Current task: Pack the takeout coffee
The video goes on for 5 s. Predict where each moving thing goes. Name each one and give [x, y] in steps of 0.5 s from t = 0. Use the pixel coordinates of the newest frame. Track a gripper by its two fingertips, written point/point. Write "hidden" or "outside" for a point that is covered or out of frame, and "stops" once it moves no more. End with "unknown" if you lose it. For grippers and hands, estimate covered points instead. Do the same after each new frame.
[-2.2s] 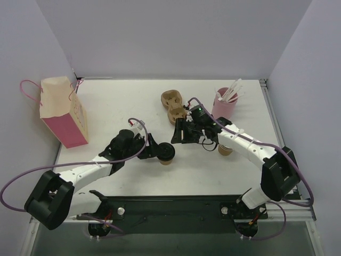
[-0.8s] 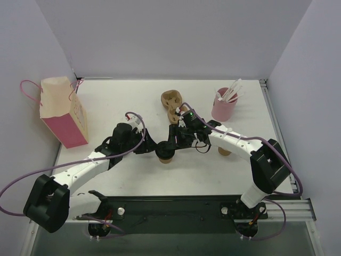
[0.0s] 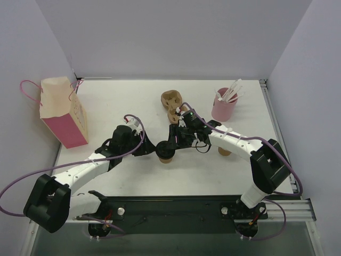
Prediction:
brown coffee cup with black lid: [165, 153] [164, 153] [164, 153] [164, 153] [164, 153] [164, 153] [168, 150] [182, 141] [197, 133] [206, 129] [206, 129]
robot's left gripper: [149, 149]/[157, 148] [149, 150]/[156, 148] [141, 148]/[152, 147] [122, 136]/[138, 137] [111, 140]/[129, 141] [109, 140]/[127, 141] [107, 139]/[126, 140] [106, 139]/[124, 140] [106, 139]/[124, 140] [104, 139]/[123, 140] [79, 111]/[100, 108]
robot's right gripper: [167, 149]/[173, 149] [166, 150]/[172, 150] [166, 145]/[174, 144] [159, 146]/[172, 141] [156, 149]/[171, 143] [155, 152]/[168, 146] [156, 152]/[168, 147] [168, 143]/[181, 140] [198, 125]/[210, 126] [199, 124]/[217, 124] [196, 120]/[216, 119]

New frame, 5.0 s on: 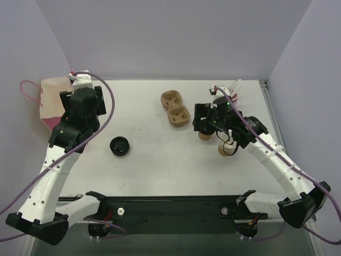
paper bag with pink handles: [64, 113] [64, 112] [65, 112] [67, 110] [102, 81] [153, 105] [159, 130] [158, 140] [157, 141] [156, 140] [153, 143]
robot's left gripper: [74, 106]/[95, 103] [59, 95]/[76, 91] [67, 102]/[74, 101] [74, 96]/[74, 96] [101, 80]/[101, 80] [139, 111]/[139, 111] [151, 136]/[151, 136] [138, 125]/[145, 137] [118, 116]/[131, 120] [124, 125]/[130, 127] [126, 129]/[127, 129]
robot's right gripper: [194, 123]/[213, 121] [188, 136]/[206, 131] [187, 136]/[204, 131] [187, 136]/[205, 130] [199, 128]/[218, 126] [211, 124]/[232, 124] [210, 125]/[230, 126] [206, 127]/[225, 127] [201, 130]/[220, 129] [199, 131]/[218, 130] [194, 112]/[212, 113]

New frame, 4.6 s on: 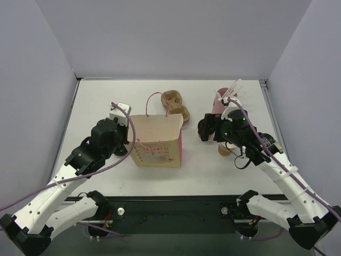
cardboard cup carrier: [175, 108] [175, 108] [175, 108] [175, 108] [175, 108] [175, 108] [176, 107] [178, 102] [184, 86] [185, 77] [170, 95]
robot's left gripper: [127, 126]/[128, 127] [123, 129]/[131, 132] [107, 129]/[124, 130] [101, 136]/[119, 136] [103, 137]/[121, 137] [103, 132]/[122, 133] [101, 129]/[120, 130] [99, 129]/[118, 130] [101, 128]/[120, 129] [105, 129]/[122, 129] [101, 131]/[117, 125]
robot's right gripper: [199, 131]/[218, 130] [191, 106]/[210, 107] [179, 95]/[196, 94] [174, 100]/[185, 99] [171, 99]/[179, 98] [171, 103]/[177, 102] [172, 105]/[177, 104] [174, 102]/[179, 101] [177, 96]/[181, 95] [186, 64]/[192, 62] [155, 104]/[158, 100]

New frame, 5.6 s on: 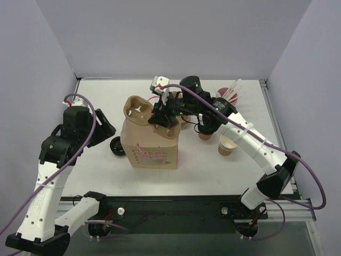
paper bag with pink handles: [151, 143] [152, 143] [155, 143] [155, 143] [157, 143] [158, 143] [158, 143] [158, 144] [159, 145] stops
cardboard cup carrier: [152, 117] [154, 128] [155, 133] [155, 135] [157, 136] [158, 136] [158, 136] [158, 137] [159, 139] [160, 143] [162, 147]
robot's left gripper: [100, 137]/[115, 130] [101, 137]/[115, 130] [101, 137]/[115, 130] [100, 137]/[115, 130] [101, 137]/[116, 131] [114, 136]/[126, 132] [117, 136]/[129, 133] [116, 136]/[128, 133] [117, 136]/[129, 133] [106, 137]/[119, 133] [95, 143]/[112, 138]
robot's right gripper: [148, 120]/[150, 115] [151, 131]/[152, 125] [150, 138]/[151, 132] [152, 138]/[153, 132] [156, 140]/[157, 134] [155, 137]/[156, 132] [155, 138]/[156, 132] [155, 138]/[157, 132] [159, 141]/[160, 136] [159, 145]/[160, 140] [158, 150]/[162, 138]

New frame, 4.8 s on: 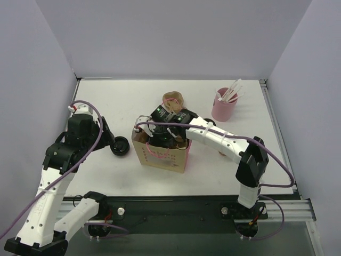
robot's left gripper: [98, 141]/[113, 136] [97, 140]/[113, 135] [115, 121]/[129, 120] [127, 120]/[139, 122] [137, 122]/[137, 122] [130, 125]/[139, 126] [119, 123]/[135, 124] [112, 123]/[130, 125] [112, 123]/[130, 124] [112, 123]/[130, 124] [117, 123]/[132, 124]
robot's right gripper: [161, 148]/[162, 143] [156, 145]/[161, 131] [159, 125]/[170, 111] [175, 117]/[195, 105] [187, 111]/[208, 104] [208, 105]/[229, 107] [201, 119]/[219, 118] [200, 122]/[216, 122] [200, 124]/[215, 124] stops

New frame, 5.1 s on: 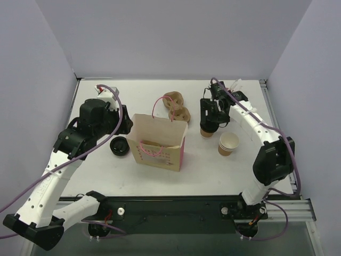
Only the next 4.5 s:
brown coffee cup with black lid: [208, 127] [197, 104] [180, 112] [165, 133] [158, 146] [157, 149] [155, 139] hidden hidden hidden
cardboard cup carrier: [159, 150] [159, 150] [159, 151] [158, 151] [158, 151] [158, 150] [160, 140] hidden hidden hidden
robot's left gripper: [118, 122]/[132, 123] [125, 121]/[133, 121] [132, 122]/[132, 122] [134, 125]/[134, 125] [124, 133]/[132, 135] [127, 134]/[128, 134] [137, 124]/[137, 124] [138, 140]/[138, 140] [138, 148]/[138, 148] [138, 148]/[138, 148]
robot's right gripper: [203, 122]/[216, 122] [203, 100]/[218, 97] [170, 119]/[182, 108] [161, 139]/[169, 125] [159, 154]/[165, 140] [160, 159]/[167, 144] [163, 140]/[170, 126] [168, 158]/[172, 143] [165, 156]/[167, 141] [154, 151]/[156, 137]

